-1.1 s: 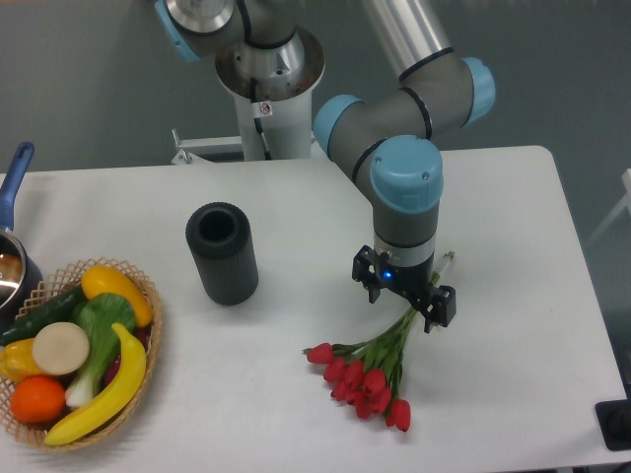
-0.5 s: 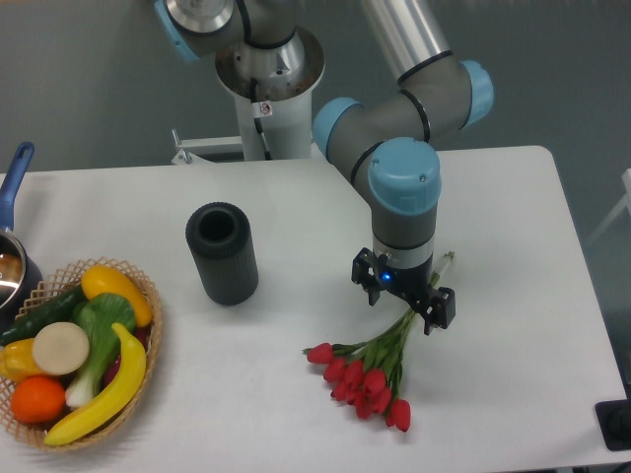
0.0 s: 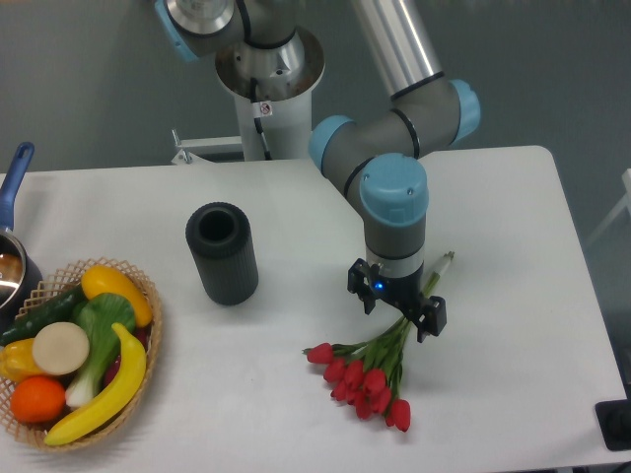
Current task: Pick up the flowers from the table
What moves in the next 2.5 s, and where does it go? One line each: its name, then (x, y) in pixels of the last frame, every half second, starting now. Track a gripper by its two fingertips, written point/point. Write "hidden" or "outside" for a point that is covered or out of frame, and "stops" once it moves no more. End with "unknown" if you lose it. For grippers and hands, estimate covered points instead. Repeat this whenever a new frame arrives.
bunch of red tulips: (381, 351) (381, 351) (381, 351) (379, 351) (388, 347) (406, 340)
gripper: (420, 336)/(371, 311) (403, 352)/(358, 325) (398, 359)/(355, 330) (380, 350)/(380, 350) (383, 354)/(383, 354) (421, 332)/(421, 332)

